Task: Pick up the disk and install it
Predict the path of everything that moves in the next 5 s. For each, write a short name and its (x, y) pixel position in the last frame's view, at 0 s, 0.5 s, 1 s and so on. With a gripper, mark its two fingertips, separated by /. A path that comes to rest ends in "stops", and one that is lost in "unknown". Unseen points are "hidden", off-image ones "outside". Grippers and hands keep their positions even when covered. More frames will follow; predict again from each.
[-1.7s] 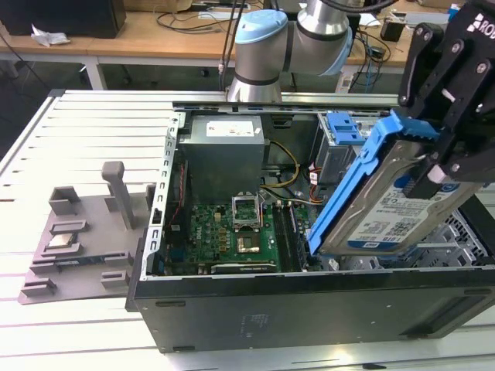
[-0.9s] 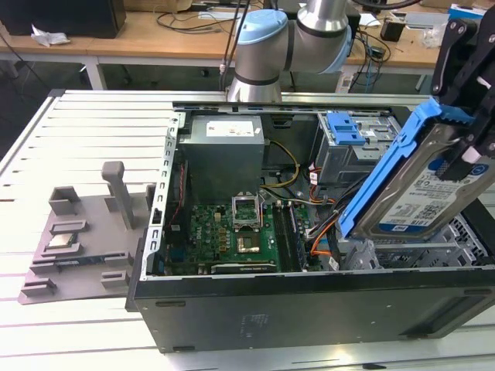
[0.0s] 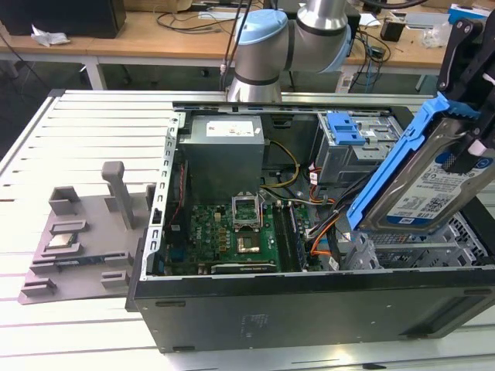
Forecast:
hard drive in blue caddy: (437, 172) (446, 171) (454, 170) (463, 169) (467, 170) (466, 172) (465, 175) (464, 178) (461, 181) (455, 184) (449, 188)
gripper: (439, 146)/(453, 165) (445, 145)/(460, 163) (464, 144)/(480, 162) (471, 144)/(487, 162) (471, 144)/(487, 162) (471, 144)/(487, 162) (474, 145)/(489, 163) (472, 151)/(488, 169) (467, 158)/(481, 175) (464, 158)/(477, 176) (459, 165)/(472, 182)

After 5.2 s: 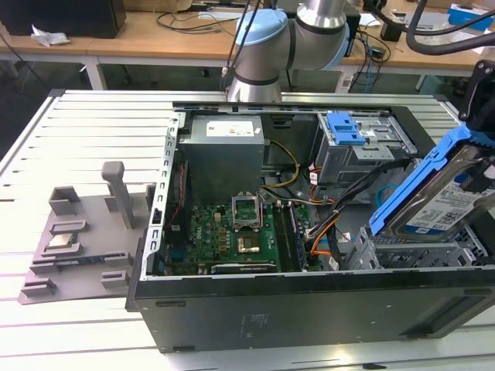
hard drive in blue caddy: (447, 189) (425, 203) (415, 209) (411, 214) (406, 223) (402, 232) (398, 241) (394, 250) stops
gripper: (458, 167)/(470, 184) (446, 181)/(457, 199) (421, 188)/(431, 205) (418, 194)/(427, 211) (417, 192)/(429, 214) (419, 198)/(425, 208) (422, 203)/(422, 203) (422, 203)/(422, 203) (422, 203)/(423, 204) (439, 197)/(439, 197) (439, 187)/(439, 187)

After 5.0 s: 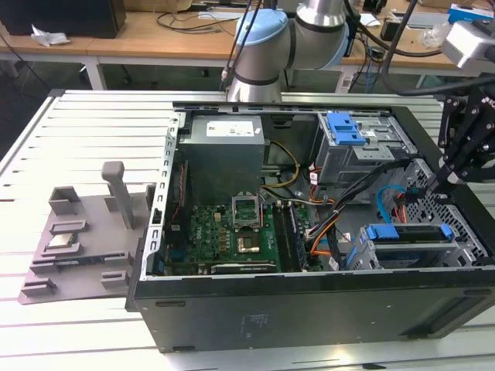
gripper: (439, 187)/(439, 187) (432, 180)/(432, 181) (427, 178)/(427, 179) (425, 179)/(425, 179) (422, 174)/(428, 185) (422, 175)/(428, 186) (421, 178)/(427, 189) (420, 180)/(427, 191) (419, 183)/(425, 194) (418, 185)/(424, 196) (420, 189)/(422, 193)

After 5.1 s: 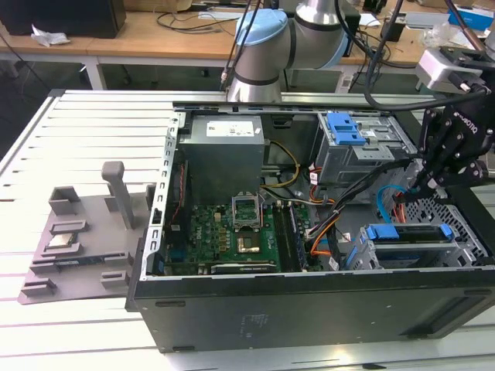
multicoloured SATA power cable: (401, 206) (401, 206) (402, 207) (405, 209) (408, 211) (411, 213) (413, 216) stops
gripper: (420, 189)/(422, 193) (420, 189)/(423, 193) (423, 194)/(426, 198) (428, 202)/(430, 206) (432, 208)/(434, 212) (433, 211)/(436, 215) (434, 216)/(437, 220) stops

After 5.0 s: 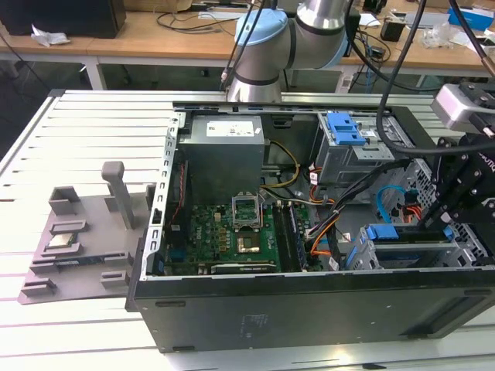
gripper: (432, 219)/(435, 224) (432, 221)/(434, 225) (431, 222)/(434, 226) (432, 218)/(437, 227) (439, 206)/(444, 215) (444, 200)/(446, 203) (448, 198)/(448, 198) (448, 197)/(448, 198) (448, 197)/(448, 198) (447, 196)/(449, 199) (444, 191)/(452, 204)

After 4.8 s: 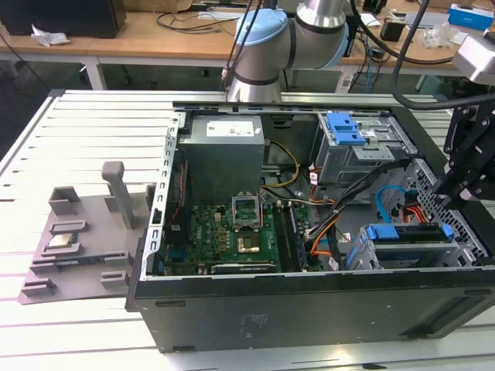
blue SATA data cable: (391, 199) (391, 199) (391, 199) (391, 199) (391, 199) (392, 200) (393, 203) (394, 206) stops
gripper: (444, 192)/(451, 204) (437, 187)/(444, 199) (421, 187)/(428, 199) (409, 189)/(416, 201) (407, 190)/(413, 203) (409, 195)/(410, 198) (412, 202)/(414, 205) (411, 210)/(413, 213) (411, 214)/(414, 218) (412, 217)/(414, 221) (413, 218)/(415, 222)

